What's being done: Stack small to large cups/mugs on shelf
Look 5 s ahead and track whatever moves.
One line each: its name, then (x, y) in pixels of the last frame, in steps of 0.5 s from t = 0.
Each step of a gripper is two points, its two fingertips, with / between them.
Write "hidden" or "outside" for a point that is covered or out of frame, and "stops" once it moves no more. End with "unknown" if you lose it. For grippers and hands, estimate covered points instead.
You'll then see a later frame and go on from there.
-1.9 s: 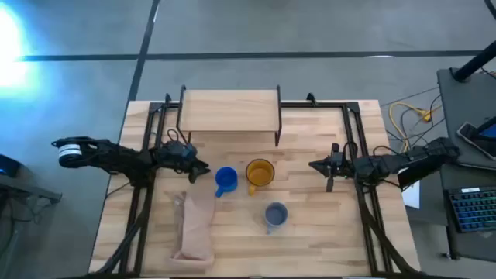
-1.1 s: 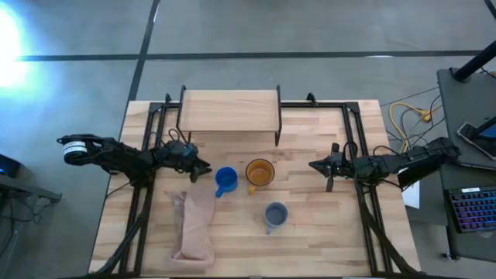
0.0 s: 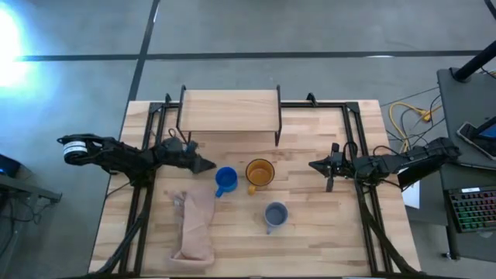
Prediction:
blue mug: (226, 181) (226, 181) (226, 181) (226, 181) (226, 181) (226, 181) (226, 181) (225, 181) (218, 161) (204, 126) (198, 109)
robot's left gripper: (215, 164)/(217, 166) (221, 153)/(219, 155) (225, 152)/(221, 152) (207, 158)/(209, 161) (217, 161)/(222, 167) (215, 163)/(222, 171) (220, 167)/(225, 175) (222, 170)/(223, 172) (215, 160)/(215, 160) (196, 112)/(196, 112) (187, 102)/(187, 102)

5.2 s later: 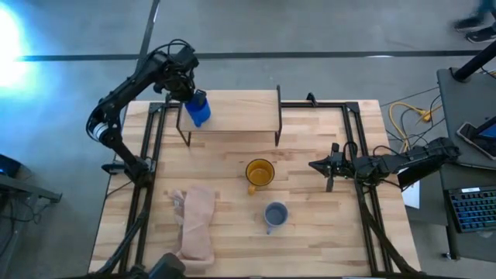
robot's left gripper: (189, 103)/(189, 103) (187, 100)/(187, 100) (187, 103)/(189, 103) (184, 98)/(191, 100) (198, 102)/(203, 105) (218, 131)/(221, 136) (220, 125)/(223, 130) (222, 127)/(223, 134) (229, 133)/(228, 141) (229, 144)/(227, 151) (206, 138)/(203, 145)
robot's right gripper: (308, 164)/(308, 164) (308, 164)/(308, 164) (308, 164)/(308, 164) (308, 164)/(308, 164) (308, 164)/(308, 164) (308, 164)/(308, 164) (312, 152)/(312, 152) (313, 149)/(313, 149) (339, 137)/(339, 137) (294, 133)/(294, 133) (268, 136)/(268, 136)

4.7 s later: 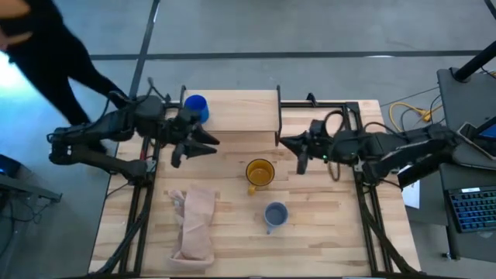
grey mug: (276, 216) (276, 216) (276, 216) (276, 216) hidden hidden hidden hidden (268, 205) (257, 169) (247, 134)
robot's left gripper: (218, 143)/(216, 149) (203, 139)/(200, 146) (202, 144)/(199, 152) (189, 145)/(186, 153) (189, 143)/(187, 151) (189, 143)/(187, 151) (189, 143)/(187, 151) (189, 141)/(187, 149) (190, 140)/(188, 148) (189, 138)/(187, 146) (169, 127)/(169, 134)
robot's right gripper: (280, 139)/(280, 139) (267, 140)/(267, 140) (280, 171)/(285, 170) (284, 206)/(292, 206) (284, 215)/(291, 217) (285, 217)/(291, 218) (282, 218)/(286, 219) (282, 217)/(283, 217) (277, 198)/(278, 198) (260, 155)/(260, 155) (246, 114)/(246, 114)

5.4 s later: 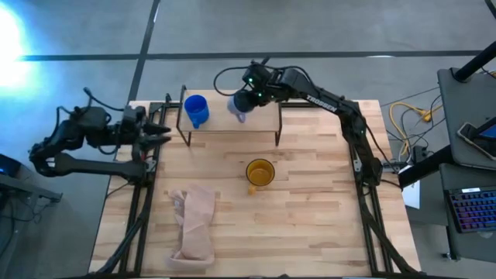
grey mug: (239, 106) (246, 110) (248, 110) (246, 109) (245, 108) (245, 108) (245, 108) (245, 108) (242, 108) (234, 111) (234, 111)
robot's left gripper: (178, 132)/(178, 139) (188, 133)/(189, 140) (197, 136)/(198, 143) (201, 137)/(202, 144) (205, 140)/(206, 147) (205, 140)/(206, 147) (205, 140)/(205, 147) (197, 135)/(197, 142) (189, 130)/(190, 137) stops
robot's right gripper: (249, 102)/(249, 102) (255, 105)/(256, 105) (257, 105)/(258, 105) (256, 106)/(258, 105) (251, 102)/(255, 101) (250, 96)/(255, 94) (264, 98)/(266, 98) (261, 100)/(261, 100) (252, 103)/(252, 103) (248, 104)/(248, 104) (249, 113)/(249, 113)

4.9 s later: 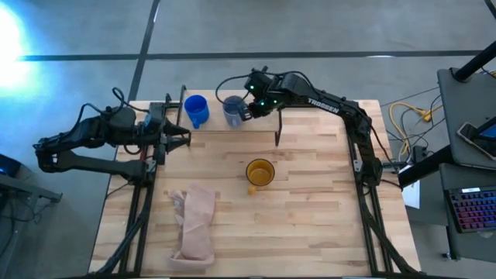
robot's right gripper: (252, 114)/(252, 114) (243, 113)/(243, 113) (241, 116)/(241, 116) (237, 115)/(238, 115) (234, 119)/(234, 119) (247, 133)/(247, 133) (262, 159)/(268, 156) (263, 177)/(271, 177) (269, 176)/(277, 177) (269, 177)/(275, 178) (269, 173)/(273, 173)

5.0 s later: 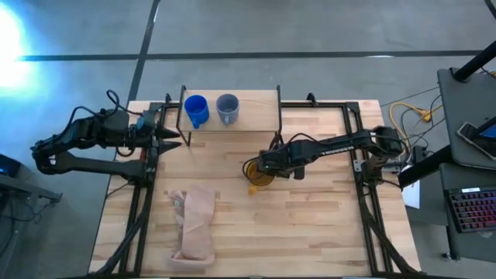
robot's right gripper: (269, 173)/(273, 173) (268, 170)/(273, 170) (269, 171)/(273, 171) (268, 171)/(272, 171) (268, 171)/(272, 171) (268, 169)/(271, 170) (269, 168)/(270, 168) (269, 167)/(272, 167) (269, 168)/(274, 168) (270, 167)/(271, 168) (265, 166)/(266, 166)

